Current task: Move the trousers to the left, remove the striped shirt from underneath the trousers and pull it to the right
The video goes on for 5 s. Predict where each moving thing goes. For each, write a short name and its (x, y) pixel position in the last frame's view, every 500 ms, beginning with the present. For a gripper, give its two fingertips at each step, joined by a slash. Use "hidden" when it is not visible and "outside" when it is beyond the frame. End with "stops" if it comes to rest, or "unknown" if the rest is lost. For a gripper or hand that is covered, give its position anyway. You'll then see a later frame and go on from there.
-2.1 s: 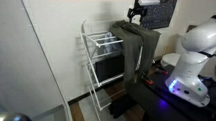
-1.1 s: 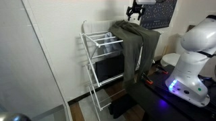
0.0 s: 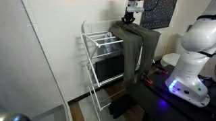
olive green trousers: (137, 48) (136, 48) (131, 50) (123, 52) (119, 54) stops
blue striped shirt: (115, 43) (114, 43) (112, 44) (107, 44) (104, 44) stops
gripper: (127, 29)/(126, 29) (124, 31)/(124, 31) (118, 28)/(118, 28) (108, 27)/(108, 27) (102, 28)/(102, 28) (108, 23)/(103, 22) (128, 14)/(120, 10) (143, 19)/(134, 17) (146, 27)/(138, 27) (145, 34)/(137, 34) (136, 36)/(129, 37)

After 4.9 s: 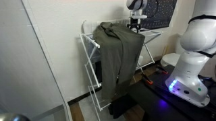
olive green trousers: (118, 54) (117, 54) (117, 54) (118, 53) (118, 53) (118, 53) (119, 53) (120, 53) (122, 51) (124, 49) (127, 45)
blue striped shirt: (104, 44) (103, 44) (103, 44) (103, 44) (103, 44) (103, 44) (105, 44) (108, 43) (111, 41) (116, 38) hidden
gripper: (137, 36)/(130, 36) (133, 37)/(126, 37) (130, 40)/(122, 37) (126, 38)/(118, 35) (122, 38)/(116, 35) (119, 35)/(117, 35) (119, 36)/(119, 35) (125, 32)/(125, 32) (135, 29)/(135, 29) (136, 20)/(136, 20) (129, 8)/(129, 8)

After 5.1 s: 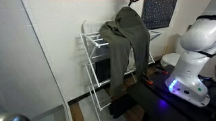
olive green trousers: (128, 44) (128, 44) (128, 46) (127, 49) (128, 51) (128, 53) (128, 53) (128, 53) (128, 53) (128, 53) (126, 54)
blue striped shirt: hidden (130, 24) (138, 19) (142, 21) (146, 24) (147, 29) (147, 30) (147, 30) (147, 30) (147, 30) (146, 30)
gripper: (128, 6)/(128, 6) (130, 1)/(129, 1) outside (143, 2)/(143, 2) (155, 7)/(154, 7) (159, 10)/(155, 11) (147, 11)/(139, 11) (137, 20)/(128, 20) (132, 28)/(124, 26) (128, 32)/(123, 31) (118, 30)/(118, 30)

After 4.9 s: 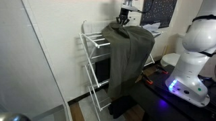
olive green trousers: (127, 53) (122, 55) (119, 55) stops
blue striped shirt: (147, 30) (143, 30) (141, 32) (141, 32) (141, 32) (141, 32) (141, 32) (141, 32) (141, 32) (142, 33) (141, 34)
gripper: (121, 31)/(120, 30) (114, 30)/(114, 30) (111, 27)/(110, 27) (122, 25)/(116, 24) (139, 18)/(130, 19) (146, 25)/(137, 26) (145, 31)/(140, 32) (144, 31)/(143, 31) (146, 25)/(141, 26) (152, 26)/(143, 27) (150, 32)/(145, 33)

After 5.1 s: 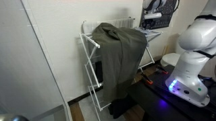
olive green trousers: (120, 55) (120, 55) (120, 55) (123, 53) (124, 52) (125, 53) stops
blue striped shirt: (141, 35) (141, 34) (142, 31) (143, 22) (145, 13) (144, 13) (146, 16) (151, 21) (154, 25) (151, 34) (151, 36)
gripper: (150, 32)/(145, 33) (147, 32)/(146, 32) (145, 23)/(145, 23) (148, 6)/(147, 6) outside outside outside (156, 6)/(156, 6) (165, 14)/(164, 14) (173, 14)/(171, 16) (165, 9)/(157, 13)

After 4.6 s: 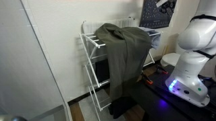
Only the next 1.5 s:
gripper: (173, 13)/(169, 16) (162, 8)/(153, 11) (143, 5)/(133, 6) (134, 6)/(124, 5)

